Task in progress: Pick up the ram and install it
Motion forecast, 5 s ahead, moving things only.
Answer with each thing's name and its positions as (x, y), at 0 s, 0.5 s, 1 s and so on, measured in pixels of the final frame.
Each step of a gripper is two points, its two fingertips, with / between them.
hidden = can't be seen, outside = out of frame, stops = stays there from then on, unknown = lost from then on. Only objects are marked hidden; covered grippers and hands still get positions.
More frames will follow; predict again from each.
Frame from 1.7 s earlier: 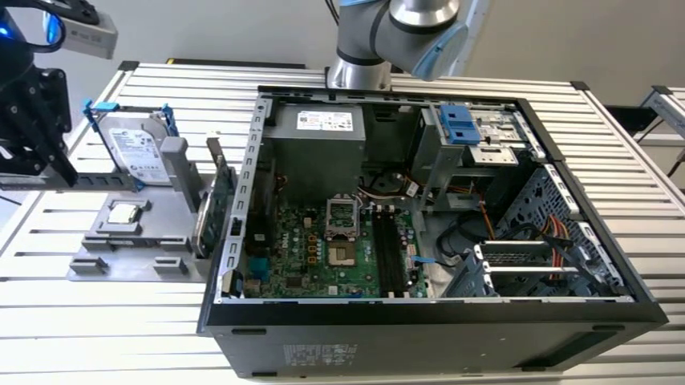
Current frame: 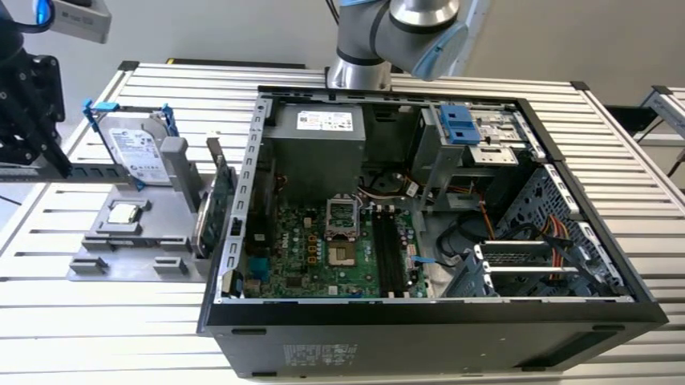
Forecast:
blue RAM stick: (50, 173) (52, 173) (54, 173) (56, 172) (58, 172) (64, 172) (69, 172) (74, 172) (79, 171) (85, 171) (90, 171)
gripper: (57, 171)/(57, 171) (57, 170)/(57, 170) (56, 170)/(56, 170) (58, 170)/(58, 170) (63, 170)/(63, 170) (70, 170)/(70, 170) (76, 170)/(76, 170) (83, 170)/(83, 170) (87, 170)/(87, 170) (90, 170)/(90, 170) (93, 169)/(93, 169)

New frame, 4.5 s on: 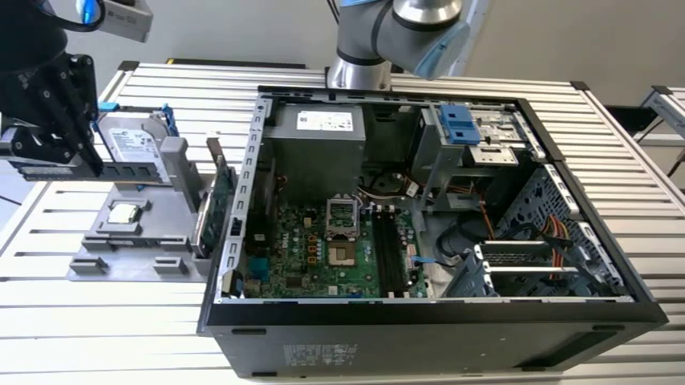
blue RAM stick: (85, 171) (90, 171) (96, 171) (102, 171) (109, 171) (119, 171) (128, 171) (139, 171) (149, 171) (157, 171) (166, 171)
gripper: (90, 170)/(90, 170) (93, 169)/(93, 169) (100, 169)/(100, 169) (107, 169)/(107, 169) (116, 169)/(116, 169) (125, 169)/(125, 169) (136, 169)/(136, 169) (146, 170)/(146, 170) (155, 170)/(155, 170) (164, 170)/(164, 170) (172, 170)/(172, 170)

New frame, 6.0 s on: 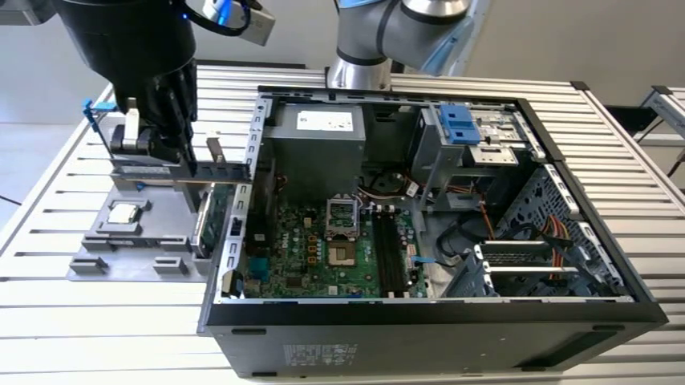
blue RAM stick: (180, 171) (187, 171) (195, 171) (203, 171) (211, 171) (219, 172) (227, 172) (235, 172) (243, 172) (251, 172) (259, 172)
gripper: (187, 170)/(187, 170) (196, 170)/(196, 170) (203, 170)/(203, 170) (210, 171)/(210, 171) (218, 171)/(218, 171) (226, 171)/(226, 171) (233, 171)/(233, 171) (241, 171)/(241, 171) (249, 171)/(249, 171) (257, 171)/(257, 171) (264, 171)/(264, 171)

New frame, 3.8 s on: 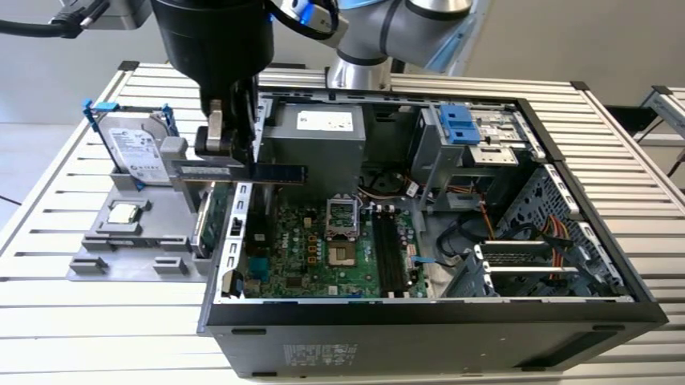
blue RAM stick: (240, 172) (248, 172) (256, 172) (264, 172) (272, 172) (280, 172) (286, 172) (292, 172) (298, 172) (306, 172) (313, 172)
gripper: (246, 171)/(246, 171) (254, 171)/(254, 171) (261, 171)/(261, 171) (269, 171)/(269, 171) (277, 171)/(277, 171) (284, 171)/(284, 171) (292, 172)/(292, 172) (299, 172)/(299, 172) (305, 172)/(305, 172) (312, 172)/(312, 172) (319, 172)/(319, 172)

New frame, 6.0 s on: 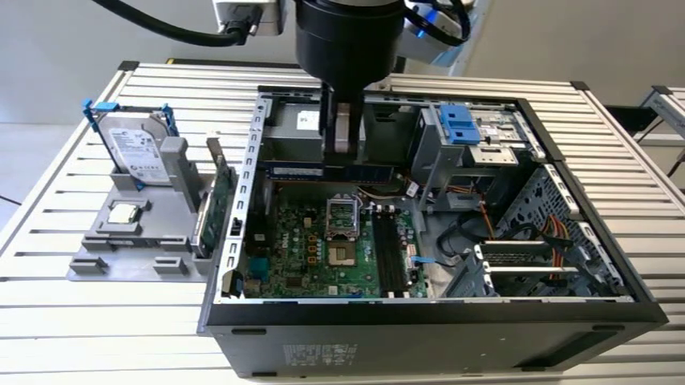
blue RAM stick: (329, 172) (339, 172) (349, 172) (359, 172) (366, 172) (374, 173) (380, 173) (387, 173) (393, 173) (401, 173) (408, 173)
gripper: (336, 172)/(336, 172) (347, 172)/(347, 172) (356, 172)/(356, 172) (364, 172)/(364, 172) (371, 173)/(371, 173) (378, 173)/(378, 173) (384, 173)/(384, 173) (391, 173)/(391, 173) (397, 173)/(397, 173) (404, 173)/(404, 173) (411, 173)/(411, 173)

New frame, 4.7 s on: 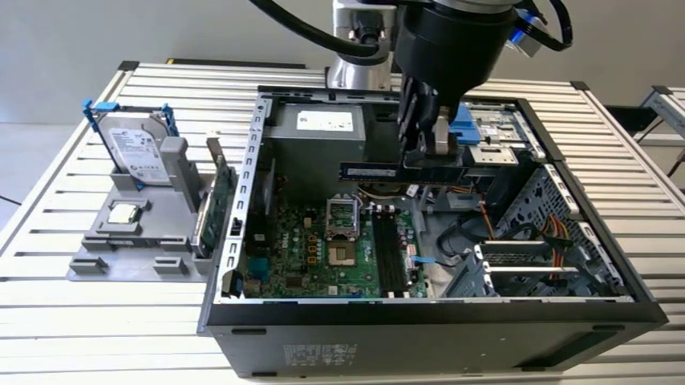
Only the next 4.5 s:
blue RAM stick: (404, 173) (410, 173) (418, 173) (426, 173) (433, 173) (439, 173) (446, 173) (454, 173) (461, 173) (468, 174)
gripper: (407, 173)/(407, 173) (414, 173)/(414, 173) (422, 173)/(422, 173) (429, 173)/(429, 173) (436, 173)/(436, 173) (443, 173)/(443, 173) (450, 174)/(450, 174) (457, 174)/(457, 174) (464, 174)/(464, 174) (471, 174)/(471, 174)

